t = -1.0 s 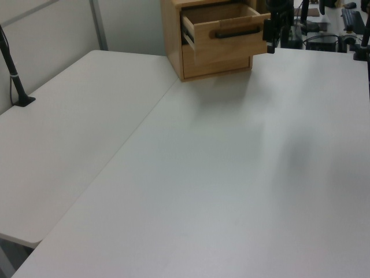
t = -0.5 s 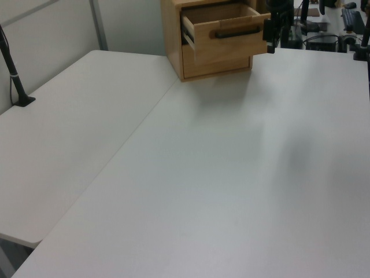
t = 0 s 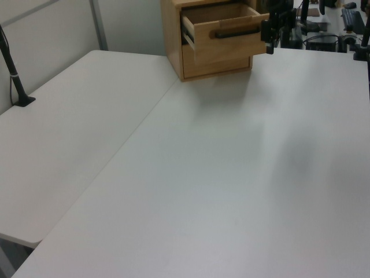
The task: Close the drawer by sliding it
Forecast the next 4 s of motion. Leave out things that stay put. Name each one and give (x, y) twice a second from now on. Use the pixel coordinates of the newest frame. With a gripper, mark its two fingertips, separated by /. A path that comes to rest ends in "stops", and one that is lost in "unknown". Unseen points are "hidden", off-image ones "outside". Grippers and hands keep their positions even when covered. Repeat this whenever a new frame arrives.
wooden drawer with black handle: (227, 31) (227, 31) (227, 31) (222, 26) (216, 20) (214, 18) stops
gripper: (285, 45)/(271, 53) (265, 49)/(261, 49) (246, 45)/(243, 45) (237, 28)/(235, 27) (233, 22)/(231, 21) (232, 12)/(230, 12) (234, 6)/(232, 5) (236, 19)/(224, 17) (267, 36)/(250, 43)

